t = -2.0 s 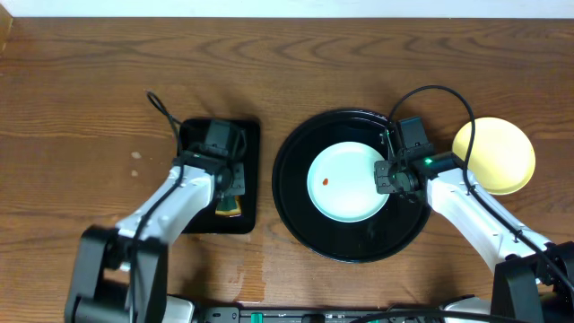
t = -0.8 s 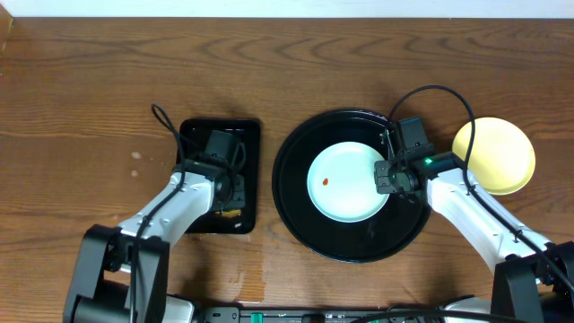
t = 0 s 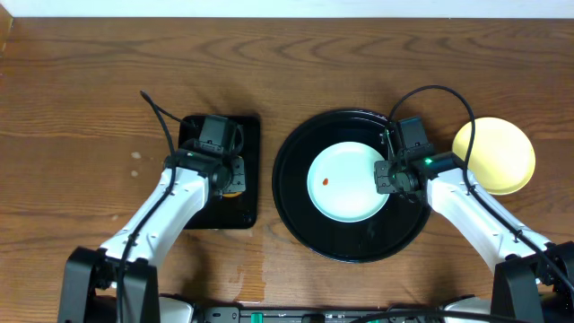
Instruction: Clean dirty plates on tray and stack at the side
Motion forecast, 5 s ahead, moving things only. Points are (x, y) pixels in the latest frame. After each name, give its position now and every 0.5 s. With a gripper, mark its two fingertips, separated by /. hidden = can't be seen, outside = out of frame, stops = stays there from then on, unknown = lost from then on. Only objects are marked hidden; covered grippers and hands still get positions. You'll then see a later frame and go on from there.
yellow and green sponge: (231, 186) (229, 191) (283, 141) (317, 151) (329, 170) (339, 185) hidden hidden hidden (216, 162) (205, 195)
robot's left gripper: (238, 168)/(240, 168) (238, 174)/(240, 173) (294, 134)/(296, 134) (331, 146)/(333, 146) (358, 179)/(360, 179) (352, 184)/(354, 184) (330, 169)/(332, 169) (314, 160)/(316, 161) (288, 141)/(291, 141) (222, 146)/(224, 145) (199, 180)/(227, 172)
robot's right gripper: (390, 176)/(390, 176) (390, 176)/(390, 176) (389, 176)/(389, 176) (386, 181)/(386, 181) (386, 181)/(386, 181) (386, 180)/(386, 180) (386, 180)/(386, 180) (379, 182)/(379, 182) (380, 183)/(380, 183) (389, 179)/(389, 179) (381, 189)/(393, 188)

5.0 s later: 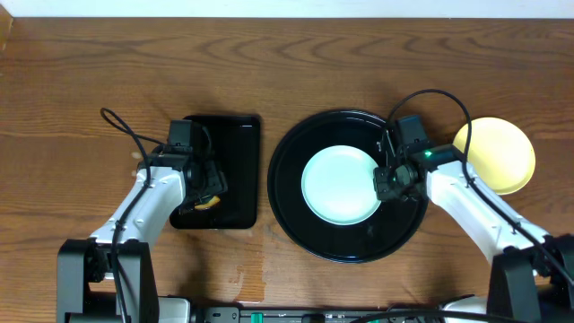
pale mint plate: (342, 185) (346, 184) (351, 182) (352, 182) (344, 181) (342, 181) (343, 178) (355, 165) (364, 170) (373, 176) (381, 182)
robot's right gripper: (381, 189)/(393, 188) (382, 186)/(382, 186) (393, 163)/(393, 163) (398, 178)/(404, 178) (385, 185)/(394, 187) (376, 181)/(386, 182) (377, 181)/(377, 181) (403, 155)/(403, 155) (399, 147)/(399, 147) (425, 159)/(430, 159) (413, 184)/(421, 186)

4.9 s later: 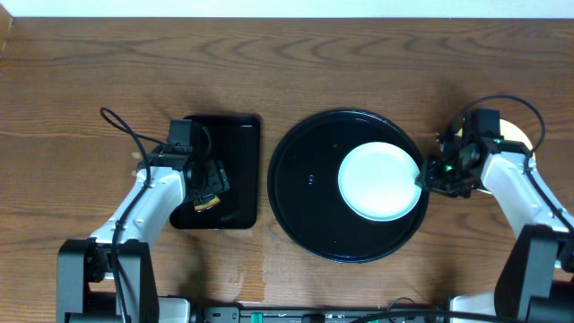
pale mint plate: (380, 181) (383, 183) (383, 183) (378, 182) (372, 181) (367, 179) (365, 179) (363, 178) (364, 172) (376, 172) (371, 176)
robot's right gripper: (416, 182)/(426, 185) (406, 185)/(412, 187) (416, 177)/(423, 178) (418, 187)/(426, 188) (408, 185)/(415, 186) (399, 175)/(406, 176) (398, 181)/(398, 181) (401, 163)/(401, 163) (387, 152)/(387, 152) (377, 143)/(377, 143) (409, 171)/(420, 172)

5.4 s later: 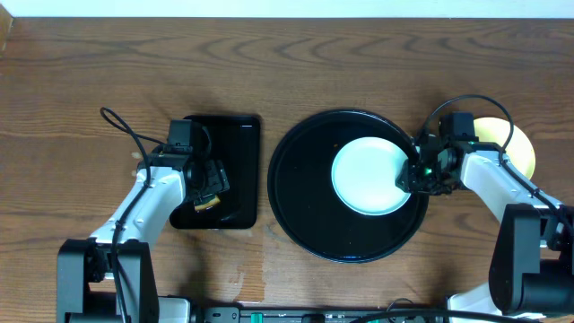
pale mint plate: (372, 176) (361, 175) (351, 178) (329, 191) (322, 199) (321, 203) (316, 210) (311, 217) (328, 195) (333, 191) (336, 190)
robot's right gripper: (397, 183)/(409, 185) (400, 178)/(400, 178) (387, 161)/(387, 161) (360, 167)/(360, 167) (347, 173)/(347, 173) (358, 185)/(358, 185) (344, 200)/(352, 198) (344, 198)/(344, 198) (364, 166)/(364, 166) (371, 169)/(376, 168) (370, 178)/(381, 178)

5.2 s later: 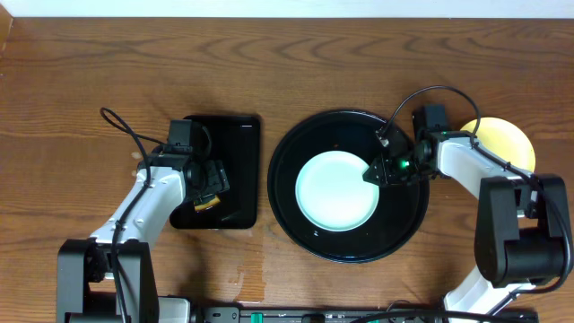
pale mint plate: (337, 190) (354, 177) (370, 164) (377, 153) (374, 147) (376, 138) (377, 138) (377, 138) (378, 136) (399, 134) (447, 135)
robot's right gripper: (365, 179)/(370, 179) (363, 181)/(363, 181) (401, 154)/(401, 154) (422, 144)/(422, 144) (406, 141)/(406, 141) (405, 136)/(405, 136) (405, 136)/(405, 136) (405, 136)/(405, 136) (405, 136)/(405, 136) (419, 130)/(419, 130) (462, 136)/(462, 136)

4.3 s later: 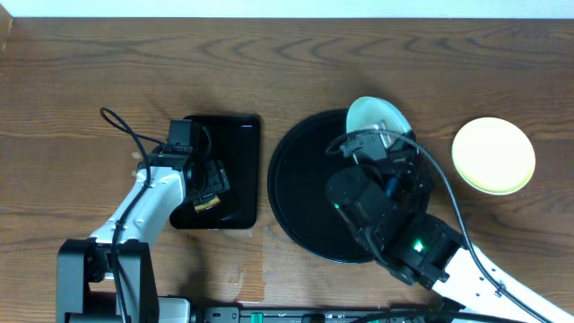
pale mint plate: (379, 134) (427, 134) (476, 135) (498, 151) (495, 156) stops
robot's right gripper: (410, 134)/(410, 134) (439, 133)/(439, 133) (514, 149)/(514, 149) (541, 168)/(542, 170) (517, 129)/(526, 145) (401, 136)/(432, 143) (391, 150)/(426, 129) (397, 201)/(443, 171) (393, 202)/(439, 178) stops

